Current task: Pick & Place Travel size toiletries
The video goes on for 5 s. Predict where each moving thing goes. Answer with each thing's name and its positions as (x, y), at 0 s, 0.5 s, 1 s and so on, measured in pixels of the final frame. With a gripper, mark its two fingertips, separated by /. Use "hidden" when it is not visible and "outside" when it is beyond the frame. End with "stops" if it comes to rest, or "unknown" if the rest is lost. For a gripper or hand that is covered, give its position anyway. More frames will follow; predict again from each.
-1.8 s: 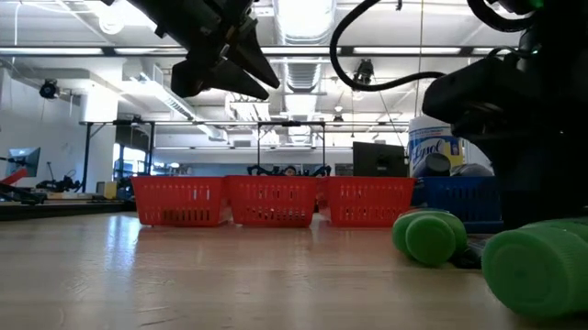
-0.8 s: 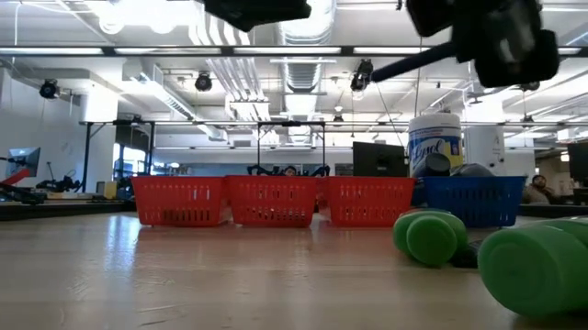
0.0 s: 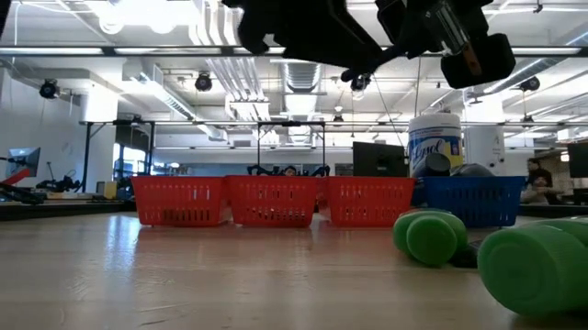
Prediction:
dark blue razor: (390, 55) (390, 46) (383, 55) (362, 84) (311, 99) (279, 171) (274, 213) stops
robot's left gripper: (376, 58)/(374, 67) (385, 66)/(384, 75) (373, 86)/(373, 88) (337, 116)/(337, 117) (296, 143)/(299, 142) (277, 144)/(280, 140) (277, 159)/(281, 154) (267, 170)/(279, 160) (270, 166)/(277, 160) (206, 169)/(217, 159) (17, 169)/(68, 137)
robot's right gripper: (408, 49)/(409, 52) (414, 37)/(416, 41) (412, 35)/(417, 45) (390, 11)/(409, 57) (391, 19)/(418, 60) (412, 37)/(440, 73) (416, 51)/(445, 85) (416, 53)/(445, 86) stops

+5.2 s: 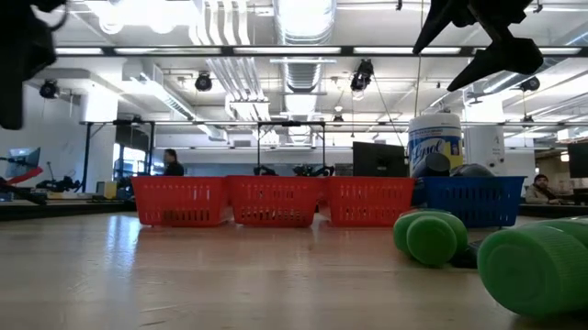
dark grey toiletry tube: hidden hidden hidden hidden hidden hidden hidden hidden (53, 153) (269, 90) (356, 89)
robot's left gripper: outside/(18, 124) outside outside (46, 77)/outside (30, 109)/outside outside outside outside (48, 173)/(5, 172) (259, 107)/(258, 108) (333, 101)/(337, 103)
robot's right gripper: (416, 56)/(447, 90) (416, 56)/(447, 90) (432, 55)/(451, 90) (436, 58)/(455, 93) (428, 78)/(452, 107) (425, 80)/(450, 108) (424, 79)/(451, 108) (424, 79)/(451, 108) (422, 65)/(448, 103) (380, 37)/(404, 85) (377, 34)/(400, 82)

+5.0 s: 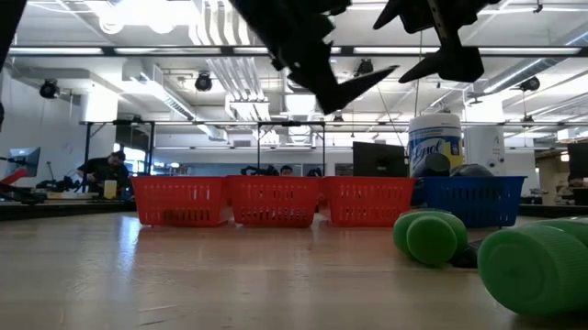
dark grey toiletry tube: (356, 89) (374, 71) (379, 65) (379, 73) (372, 110) (357, 152) (352, 165) (353, 180) (357, 203) (358, 208) (358, 208)
robot's left gripper: (333, 101)/(337, 103) (350, 88)/(356, 89) (357, 81)/(364, 81) (347, 87)/(358, 84) (283, 118)/(293, 115) (227, 117)/(239, 106) (207, 122)/(217, 111) (209, 120)/(217, 112) (210, 120)/(217, 112) (213, 117)/(220, 109) (213, 118)/(219, 108)
robot's right gripper: (377, 34)/(400, 82) (375, 37)/(396, 79) (382, 49)/(392, 68) (390, 69)/(390, 69) (389, 113)/(389, 113) (373, 149)/(373, 149) (351, 168)/(357, 167) (338, 165)/(357, 165) (341, 150)/(354, 157) (405, 107)/(413, 115) (561, 98)/(523, 123)

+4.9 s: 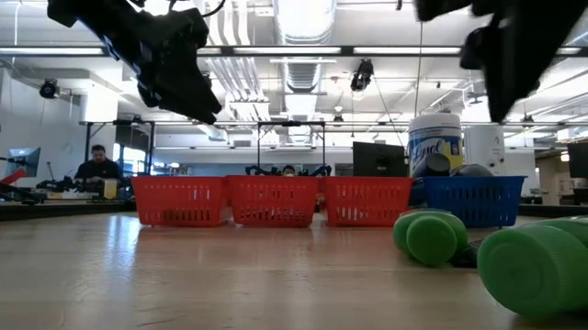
dark DSC toiletry tube: (492, 253) (492, 253) hidden (537, 123) (460, 75) (404, 41) (398, 37) (396, 37) (383, 65) (363, 111) (350, 133)
green shampoo bottle: (550, 268) (550, 268) (533, 269) stops
robot's left gripper: (213, 118)/(219, 108) (210, 120)/(218, 104) (209, 120)/(217, 103) (219, 106)/(219, 94) (250, 36)/(233, 29) (328, 20)/(319, 37) (374, 20)/(367, 38) (375, 31)/(374, 34) (360, 53)/(360, 54) (346, 95)/(346, 95) (335, 123)/(335, 123)
robot's right gripper: (514, 102)/(495, 122) outside outside outside (488, 21)/(488, 45) (440, 34)/(443, 53) (428, 24)/(431, 45) (427, 26)/(430, 47) (421, 32)/(428, 57) (414, 19)/(430, 48) (418, 25)/(438, 58)

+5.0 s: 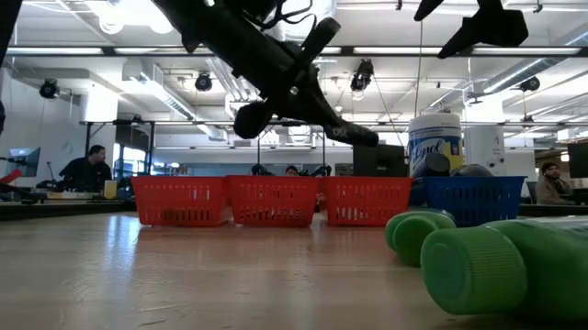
dark DSC toiletry tube: (350, 133) (349, 173) (362, 212) stops
green shampoo bottle: (531, 269) (531, 269) (531, 269) (531, 269) (531, 269) (530, 270) (527, 275) (524, 280) (513, 281) (501, 282) (548, 207)
robot's left gripper: (335, 123)/(335, 123) (330, 159)/(335, 155) (342, 147)/(350, 141) (316, 134)/(314, 127) (242, 138)/(234, 128) (193, 126)/(182, 114) (171, 106)/(159, 90) (180, 102)/(169, 86) (177, 100)/(167, 84) (186, 99)/(176, 84) (195, 94)/(185, 80)
robot's right gripper: (418, 25)/(438, 58) (416, 24)/(438, 59) (420, 19)/(442, 57) (498, 17)/(509, 79) outside outside outside/(541, 250) outside/(495, 229) outside/(477, 258) outside/(542, 284) outside

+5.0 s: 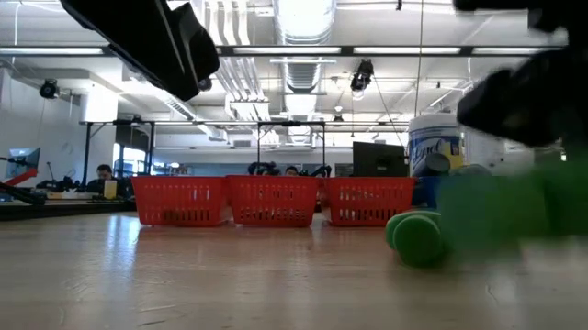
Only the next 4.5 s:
green shampoo bottle: (548, 207) (467, 60) (389, 71) (340, 61) (319, 20) (308, 30) (270, 58) (206, 93) (188, 144) (187, 200)
robot's left gripper: (195, 94)/(185, 80) (278, 32)/(262, 26) (307, 10)/(278, 15) (308, 18)/(286, 27) (322, 21)/(309, 34) (318, 27)/(310, 35) (291, 56)/(286, 61) (215, 96)/(221, 93) (194, 144)/(205, 138) (186, 163)/(206, 152)
robot's right gripper: outside (522, 55)/(493, 99) (442, 93)/(434, 123) (374, 59)/(378, 90) (347, 11)/(352, 49) (332, 19)/(339, 55) (363, 10)/(371, 68) (385, 6)/(407, 44) (402, 38)/(423, 70) (453, 62)/(460, 97)

